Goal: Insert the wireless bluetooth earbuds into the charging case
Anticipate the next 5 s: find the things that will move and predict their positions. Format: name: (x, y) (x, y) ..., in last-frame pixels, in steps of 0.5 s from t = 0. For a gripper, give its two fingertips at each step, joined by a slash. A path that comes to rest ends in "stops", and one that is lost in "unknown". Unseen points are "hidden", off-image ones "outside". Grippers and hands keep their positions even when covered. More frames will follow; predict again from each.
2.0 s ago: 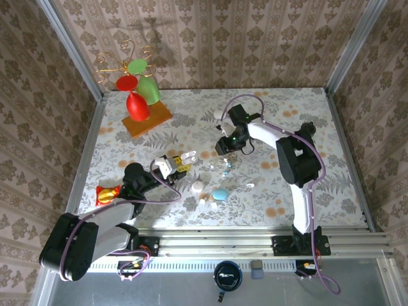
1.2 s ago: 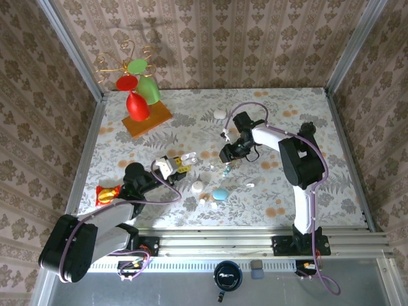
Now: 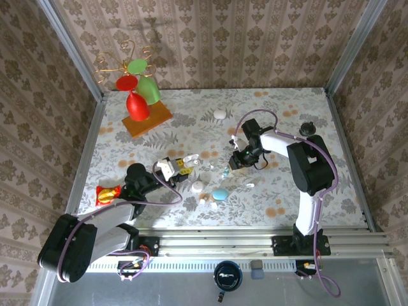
white charging case: (191, 160) (192, 160) (193, 161) (193, 161) (193, 161) (193, 159) (193, 156) (193, 152) (193, 150) stops
white earbud: hidden (234, 168) (234, 168) (235, 168) (236, 168) hidden hidden hidden hidden hidden (194, 150)
robot's left gripper: (190, 163)/(192, 167) (190, 163)/(192, 167) (191, 164)/(193, 168) (191, 164)/(193, 168) (191, 164)/(193, 168) (192, 162)/(194, 166) (194, 154)/(196, 158) (195, 154)/(197, 157) stops
robot's right gripper: (232, 168)/(236, 167) (235, 160)/(238, 159) (232, 153)/(238, 151) (232, 166)/(237, 166) (234, 166)/(236, 166) (234, 157)/(236, 156) (211, 146)/(213, 144) (195, 145)/(197, 143) (194, 149)/(196, 146) (193, 152)/(195, 147) (201, 145)/(211, 131)

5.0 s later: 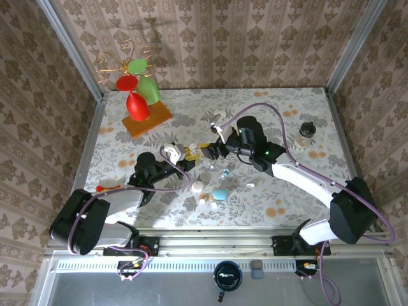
white charging case: (194, 149) (194, 150) (196, 152) (199, 156) (202, 162) (206, 161) (215, 152) (223, 143) (229, 141) (233, 142) (237, 142)
robot's left gripper: (196, 152)/(198, 155) (195, 149)/(198, 152) (196, 150)/(199, 154) (196, 152)/(199, 155) (199, 161)/(201, 165) (202, 165)/(203, 170) (201, 158)/(204, 170) (192, 150)/(203, 172) (184, 147)/(199, 164) (212, 165)/(218, 187) (220, 177)/(221, 197)
robot's right gripper: (201, 145)/(211, 131) (197, 136)/(213, 125) (191, 139)/(207, 129) (198, 146)/(213, 133) (213, 163)/(219, 143) (208, 171)/(208, 159) (208, 164)/(208, 161) (225, 143)/(227, 142) (236, 143)/(239, 145) (240, 129)/(252, 134) (241, 133)/(253, 139)

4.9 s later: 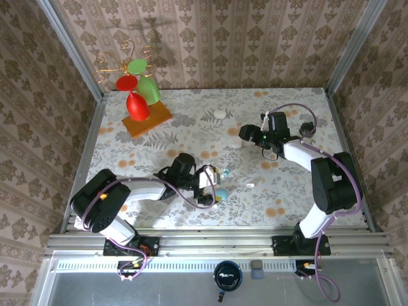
blue charging case: (220, 194) (220, 194) (220, 194) (221, 192) (215, 176) (211, 165) (211, 164) (209, 157) (208, 149) (208, 145) (208, 145)
robot's left gripper: (219, 176)/(221, 197) (218, 183)/(219, 200) (219, 188)/(219, 200) (218, 187)/(219, 195) (212, 172)/(213, 180) (209, 161)/(212, 169) (209, 159)/(212, 171) (204, 151)/(211, 170) (200, 143)/(207, 158) (205, 141)/(210, 155) (207, 143)/(211, 154)
robot's right gripper: (241, 132)/(254, 138) (240, 136)/(252, 141) (239, 136)/(252, 141) (238, 135)/(250, 141) (233, 153)/(241, 161) (215, 162)/(218, 168) (215, 162)/(216, 164) (215, 153)/(215, 155) (215, 146)/(214, 149) (213, 142)/(213, 145) (213, 142)/(213, 145)

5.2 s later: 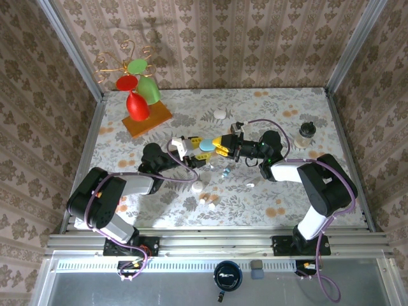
blue charging case: (208, 145) (209, 147) (210, 150) (209, 153) (209, 153) (208, 152) (208, 150) (207, 149) stops
robot's left gripper: (207, 143)/(211, 154) (208, 144)/(211, 152) (209, 149)/(211, 157) (209, 153)/(211, 160) (210, 153)/(212, 160) (209, 152)/(211, 159) (209, 152)/(211, 159) stops
robot's right gripper: (213, 142)/(213, 145) (213, 143)/(213, 146) (220, 136)/(219, 142) (222, 144)/(228, 138) (213, 160)/(222, 145) (214, 153)/(224, 139) (213, 140)/(224, 128) (227, 135)/(240, 129) (231, 159)/(239, 160) (224, 170)/(231, 172) (221, 166)/(228, 168)

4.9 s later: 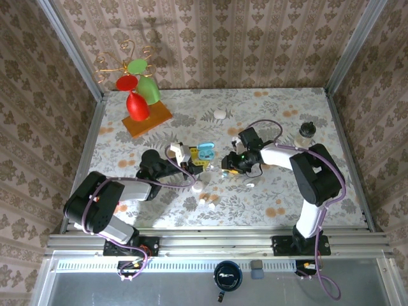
blue charging case: (205, 152) (201, 150) (185, 143) (172, 136) (170, 135) (173, 136) (180, 138) (187, 140) (195, 142) (201, 145) (202, 147)
blue earbud: (227, 170) (224, 169) hidden hidden hidden hidden hidden hidden hidden hidden (205, 149)
robot's left gripper: (206, 153)/(209, 160) (202, 152)/(205, 159) (186, 145)/(191, 151) (170, 137)/(176, 142) (170, 137)/(175, 142) (171, 137)/(176, 143) (173, 139)/(178, 145) (187, 142)/(191, 149) (198, 144)/(202, 151) (201, 146)/(204, 154) (203, 148)/(205, 156)
robot's right gripper: (222, 168)/(229, 170) (218, 160)/(224, 162) (222, 166)/(231, 163) (220, 169)/(228, 164) (221, 169)/(227, 164) (222, 169)/(227, 165) (223, 166)/(227, 163) (231, 157)/(236, 156) (232, 154)/(236, 154) (220, 145)/(223, 144) (207, 147)/(209, 146)

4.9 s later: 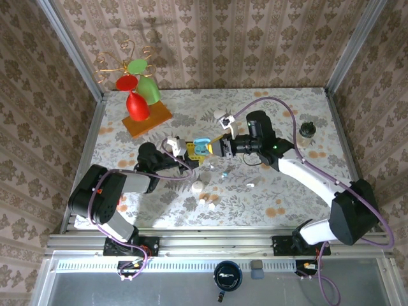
blue charging case: (202, 147) (204, 148) (205, 148) (205, 148) (205, 148) (204, 146) (196, 143) (193, 140) (192, 140) (191, 141) (177, 135)
blue earbud: (205, 149) (205, 150) (206, 151) (207, 151) (207, 151) (206, 150) (199, 146) (197, 143) (195, 143) (194, 145) (181, 138)
robot's left gripper: (203, 148)/(205, 156) (205, 150)/(207, 158) (205, 150)/(207, 158) (205, 150)/(207, 157) (205, 149)/(207, 157) (205, 148)/(207, 156) (195, 144)/(199, 151) (193, 141)/(197, 148) (192, 142)/(196, 149) (191, 142)/(195, 149) (176, 136)/(181, 142)
robot's right gripper: (208, 146)/(210, 145) (207, 149)/(209, 147) (208, 150)/(210, 148) (209, 150)/(211, 148) (209, 150)/(212, 148) (209, 150)/(215, 145) (225, 150)/(233, 149) (223, 174)/(232, 177) (218, 169)/(226, 172) (215, 165)/(224, 168) (216, 166)/(227, 163)

